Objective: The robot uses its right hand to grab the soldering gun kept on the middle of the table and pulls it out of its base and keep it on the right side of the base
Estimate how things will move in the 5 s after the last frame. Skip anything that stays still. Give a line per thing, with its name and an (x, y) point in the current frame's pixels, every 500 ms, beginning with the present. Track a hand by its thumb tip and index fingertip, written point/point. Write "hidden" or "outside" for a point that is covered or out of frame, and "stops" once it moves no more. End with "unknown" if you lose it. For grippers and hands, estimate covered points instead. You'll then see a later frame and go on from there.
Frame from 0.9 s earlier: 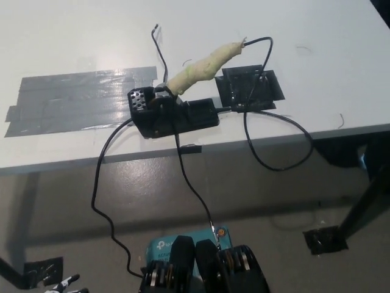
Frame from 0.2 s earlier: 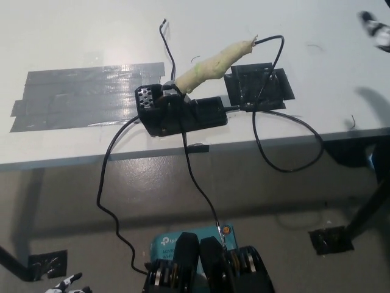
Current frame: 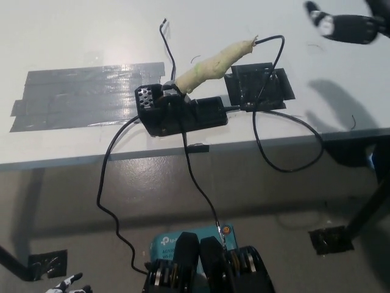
soldering iron with yellow taped handle: (212, 67) (212, 67) (210, 67) (211, 72) (212, 71) (218, 73) (229, 65) (262, 31) (290, 32) (293, 97) (296, 112)
right robot hand: (309, 5)/(332, 0) (232, 24)/(223, 0) (244, 74)/(213, 24) (245, 93)/(220, 54) (243, 85)/(218, 46) (244, 82)/(227, 43) (258, 69)/(245, 44) (280, 41)/(276, 14) (312, 35)/(315, 15) (310, 106)/(319, 92) (320, 126)/(326, 105)
left robot hand: (81, 275)/(90, 288) (82, 274)/(91, 287) (87, 272)/(96, 287) (94, 273)/(103, 290) (104, 273)/(111, 288) (111, 275)/(116, 289) stops

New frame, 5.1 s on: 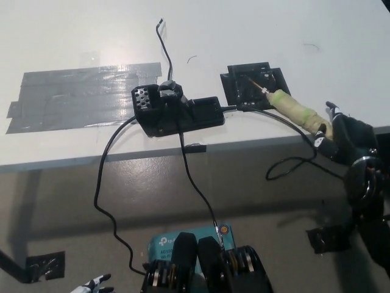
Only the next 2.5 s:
soldering iron with yellow taped handle: (297, 112) (298, 113) (299, 116) (299, 116) (290, 115) (297, 117)
right robot hand: (323, 126)/(328, 104) (325, 122)/(334, 91) (322, 113)/(347, 54) outside outside outside
left robot hand: (110, 276)/(113, 289) (109, 278)/(112, 292) (108, 282)/(110, 292) (107, 283)/(110, 292) (101, 283)/(104, 292) (93, 288)/(96, 292)

